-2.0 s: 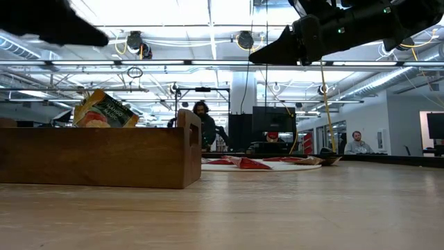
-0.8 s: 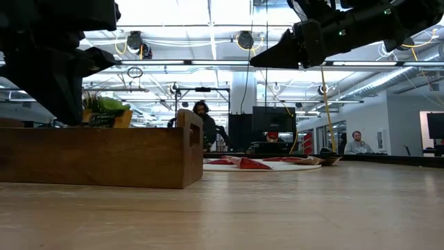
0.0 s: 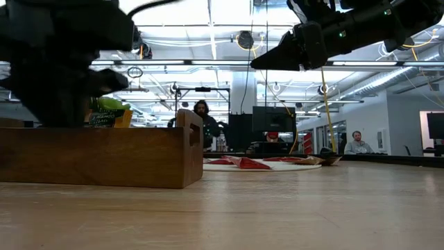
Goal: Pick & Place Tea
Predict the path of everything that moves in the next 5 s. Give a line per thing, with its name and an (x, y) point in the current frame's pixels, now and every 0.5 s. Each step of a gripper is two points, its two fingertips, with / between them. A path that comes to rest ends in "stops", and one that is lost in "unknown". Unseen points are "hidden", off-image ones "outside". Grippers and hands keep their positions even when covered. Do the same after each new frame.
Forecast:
robot's left gripper: (77, 150)/(77, 150) (88, 164)/(88, 164) (95, 156)/(93, 156) (111, 86)/(109, 87) (128, 103)/(127, 105) (136, 144)/(138, 147) (115, 174)/(115, 180) (120, 177)/(120, 178) (140, 127)/(140, 127) (115, 135)/(122, 138) (91, 162)/(108, 168)
robot's right gripper: (249, 64)/(249, 64) (249, 65)/(250, 65) (249, 65)/(250, 65) (250, 67)/(250, 66) (258, 86)/(258, 85) (272, 94)/(272, 92) (273, 95)/(273, 93) (273, 97)/(273, 95) (273, 95)/(273, 94) (273, 95)/(273, 93) (271, 89)/(271, 88)

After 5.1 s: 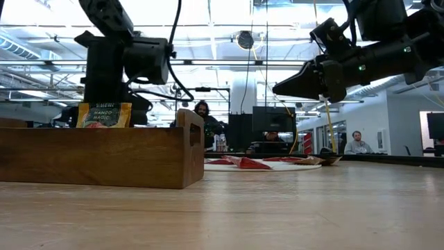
yellow mango tea packet: hidden hidden hidden (125, 28) (112, 75) (108, 102) (104, 111) (97, 124) (92, 136) stops
robot's left gripper: (86, 164)/(104, 171) (92, 173)/(101, 176) (119, 117)/(120, 117) (129, 40)/(130, 38) (107, 84)/(107, 82) (115, 117)/(117, 115) (115, 120)/(119, 114) (121, 87)/(123, 76) (107, 85)/(97, 74) (79, 101)/(78, 101) (83, 107)/(83, 107)
robot's right gripper: (271, 89)/(271, 88) (271, 88)/(271, 87) (270, 86)/(271, 85) (269, 76)/(269, 76) stops

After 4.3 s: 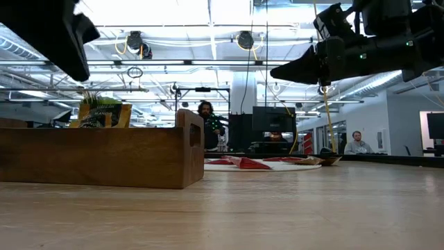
yellow mango tea packet: (103, 130) (103, 130) (102, 130) (101, 130) (110, 131) (113, 131) (115, 131) (113, 131) (113, 131) (113, 131) (107, 131)
yellow mango tea packet: (92, 136) (90, 137) (89, 137) (87, 138) hidden hidden (100, 139) (99, 138) (99, 137) hidden hidden
robot's left gripper: (91, 85)/(90, 85) (87, 107)/(87, 107) (79, 116)/(78, 116) (66, 165)/(66, 165) (94, 159)/(93, 159) (103, 150)/(103, 150) (100, 146)/(99, 147) (102, 133)/(101, 134) (115, 141)/(115, 141) (105, 171)/(105, 171) (111, 166)/(111, 166)

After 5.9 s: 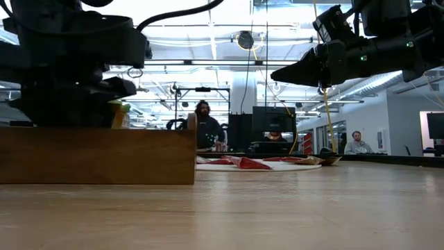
yellow mango tea packet: hidden hidden hidden hidden hidden hidden hidden hidden (171, 85) (140, 54) (107, 73)
robot's left gripper: (92, 165)/(91, 165) (107, 124)/(106, 124) (159, 69)/(159, 67) (180, 142)/(178, 143) (185, 154)/(179, 152) (191, 172)/(186, 173) (187, 173)/(183, 175) (184, 168)/(184, 168) (195, 106)/(195, 106) (162, 33)/(162, 33) (134, 71)/(134, 71)

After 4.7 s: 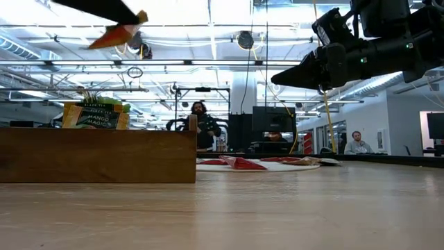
yellow mango tea packet: (119, 33) (99, 99) (95, 112) (91, 125) (91, 126) (91, 127) (97, 125) (96, 130) (88, 136) stops
robot's left gripper: (142, 29)/(142, 29) (129, 87)/(129, 87) (118, 104)/(118, 105) (124, 103)/(121, 110) (115, 77)/(111, 79) (92, 131)/(92, 132) (73, 147)/(73, 147) (84, 148)/(84, 148) (104, 95)/(103, 95) (93, 80)/(93, 81) (110, 35)/(109, 34)

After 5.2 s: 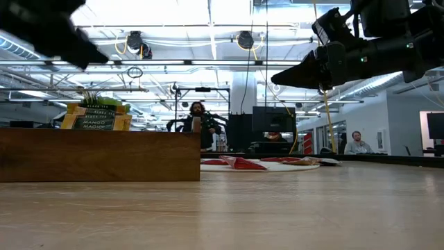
tan tea packet: (326, 162) (326, 162) (326, 162) (326, 162) (326, 162) (326, 162) (316, 161) (313, 161) (312, 160) (309, 160) (300, 161)
robot's left gripper: (110, 59)/(110, 58) (99, 51)/(99, 51) (106, 61)/(105, 61) stops
robot's right gripper: (269, 79)/(270, 79) (269, 78)/(270, 79) (270, 80)/(270, 79) (271, 85)/(272, 84) (285, 116)/(290, 115) (316, 146)/(328, 145) (320, 161)/(334, 166) (305, 123)/(311, 136) (310, 139)/(301, 132) (319, 165)/(306, 155) (310, 165)/(302, 159)

